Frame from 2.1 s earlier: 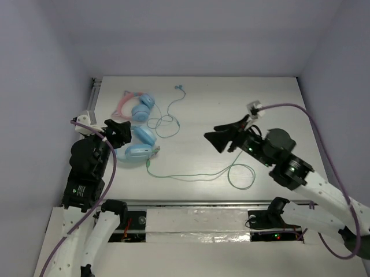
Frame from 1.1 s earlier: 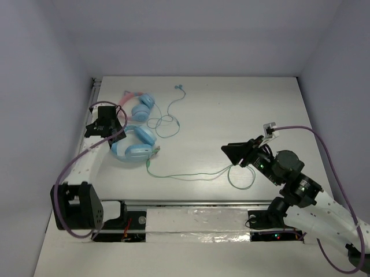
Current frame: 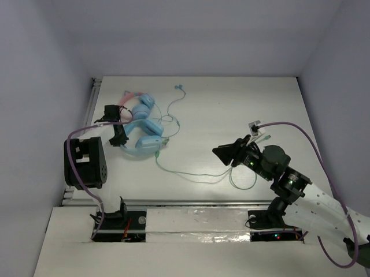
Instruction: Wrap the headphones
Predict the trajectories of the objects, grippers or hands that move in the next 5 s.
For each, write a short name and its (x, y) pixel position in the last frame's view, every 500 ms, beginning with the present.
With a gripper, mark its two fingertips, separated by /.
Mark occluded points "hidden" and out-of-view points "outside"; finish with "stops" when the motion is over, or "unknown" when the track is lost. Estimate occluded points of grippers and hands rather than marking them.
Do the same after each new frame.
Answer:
light blue headphones with green cable: (145, 137) (158, 131) (167, 118) (166, 107) (165, 101) (162, 104) (158, 103) (153, 99) (153, 103) (157, 120) (166, 132)
robot's left gripper: (121, 145)/(123, 145) (134, 135)/(136, 134) (149, 121)/(150, 120) (148, 108)/(150, 107) (148, 102)/(150, 102) (149, 107)/(150, 106) (151, 107)/(152, 106) (145, 103)/(146, 101) (125, 110)/(127, 109) (131, 130)/(133, 129) (136, 136)/(138, 135)
robot's right gripper: (212, 149)/(217, 147) (201, 157)/(201, 157) (194, 154)/(202, 147) (198, 162)/(202, 159) (199, 163)/(199, 163) (194, 162)/(194, 162) (180, 146)/(181, 145) (178, 158)/(181, 157) (183, 177)/(183, 177) (202, 136)/(202, 136) (180, 130)/(180, 130)

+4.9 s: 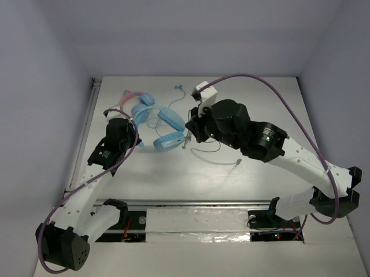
light blue headphones with green cable: (161, 129) (177, 142) (182, 144) (187, 144) (191, 142) (193, 138) (188, 120) (183, 103) (183, 101) (183, 99) (177, 89)
robot's left gripper: (135, 134)/(137, 134) (150, 137)/(152, 137) (154, 136)/(157, 137) (168, 141)/(170, 141) (171, 140)/(172, 140) (174, 127)/(176, 127) (171, 106)/(173, 106) (164, 103)/(165, 102) (164, 102)/(165, 101) (164, 102)/(166, 102) (163, 91)/(164, 90)
robot's right gripper: (186, 124)/(186, 124) (168, 114)/(168, 114) (186, 106)/(186, 106) (176, 104)/(180, 101) (193, 111)/(202, 109) (195, 121)/(201, 121) (201, 121)/(208, 122) (218, 127)/(221, 127) (198, 139)/(207, 136) (185, 128)/(192, 123) (171, 141)/(171, 141)

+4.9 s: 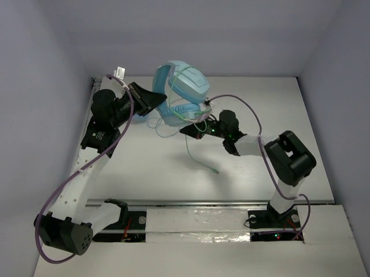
light blue headphones with green cable: (182, 94) (157, 70) (144, 68) (166, 111) (177, 133) (194, 139) (209, 143) (211, 133) (213, 135) (211, 160) (208, 180)
robot's left gripper: (164, 96)/(166, 95) (139, 80)/(140, 78) (121, 85)/(122, 83) (141, 121)/(143, 119) (154, 136)/(156, 135) (173, 154)/(176, 154) (186, 140)/(187, 140) (192, 134)/(194, 133) (188, 128)/(190, 128) (192, 151)/(194, 151) (189, 170)/(191, 170)
robot's right gripper: (179, 132)/(179, 132) (177, 171)/(177, 171) (168, 205)/(168, 205) (169, 177)/(169, 177) (185, 136)/(185, 136) (177, 131)/(177, 131) (164, 155)/(164, 155) (149, 179)/(149, 179) (145, 192)/(145, 192) (144, 174)/(144, 174) (182, 139)/(182, 139)

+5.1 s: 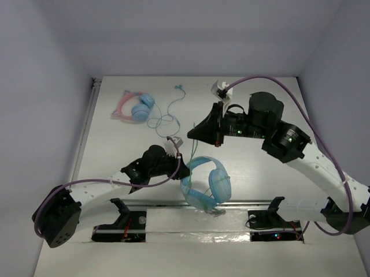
light blue headphones with green cable: (208, 184) (208, 183) (209, 179) (212, 175) (213, 170) (211, 163) (211, 166) (210, 166) (205, 164) (204, 160) (198, 148)
robot's left gripper: (190, 171)/(191, 172) (191, 172)/(192, 173) (190, 168)/(192, 168) (192, 167)/(194, 167) (191, 152)/(193, 153) (189, 145)/(191, 146) (191, 146)/(193, 147) (191, 146)/(193, 147) (185, 146)/(186, 147) (181, 143)/(183, 144) (173, 135)/(175, 136)
robot's right gripper: (188, 133)/(188, 133) (213, 108)/(213, 108) (230, 106)/(230, 107) (230, 112)/(239, 117) (231, 115)/(231, 115) (201, 132)/(205, 127) (201, 142)/(200, 135) (194, 143)/(194, 143) (217, 106)/(217, 106) (232, 103)/(232, 103) (237, 106)/(237, 106)

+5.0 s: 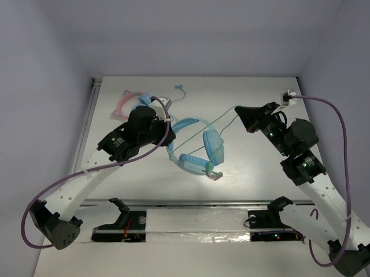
light blue headphones with green cable: (198, 148) (194, 143) (197, 132) (199, 125) (201, 121) (202, 118) (196, 103) (189, 104) (192, 127) (190, 132) (193, 133)
robot's left gripper: (173, 135)/(175, 136) (170, 130)/(173, 131) (173, 121)/(175, 122) (173, 111)/(175, 112) (174, 110)/(176, 111) (175, 107)/(177, 107) (170, 103)/(172, 102) (163, 107)/(165, 106) (168, 131)/(170, 130) (168, 139)/(170, 138) (172, 139)/(174, 138)
robot's right gripper: (237, 106)/(237, 106) (227, 118)/(227, 118) (206, 131)/(209, 130) (200, 137)/(203, 136) (203, 139)/(206, 139) (203, 141)/(203, 141) (179, 161)/(179, 161) (171, 167)/(171, 167) (168, 152)/(168, 152) (181, 140)/(181, 140) (189, 137)/(189, 137)

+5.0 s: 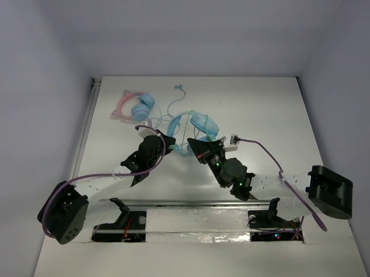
light blue headphones with green cable: (194, 133) (194, 134) (194, 128) (196, 124) (199, 127) (200, 138) (201, 147) (204, 150) (213, 153) (210, 153) (207, 154)
robot's left gripper: (172, 139)/(174, 138) (171, 141)/(173, 140) (170, 137)/(172, 136) (172, 131)/(174, 130) (175, 133)/(177, 132) (176, 137)/(179, 136) (175, 146)/(177, 145) (178, 148)/(180, 148) (182, 151)/(192, 151) (164, 146)/(185, 147) (160, 133)/(181, 132)
robot's right gripper: (189, 137)/(189, 137) (192, 135)/(192, 135) (193, 124)/(193, 124) (192, 118)/(192, 118) (197, 121)/(197, 121) (197, 121)/(198, 123) (189, 122)/(195, 127) (212, 117)/(214, 119) (226, 129)/(234, 133) (224, 129)/(236, 134) (241, 126)/(253, 130)

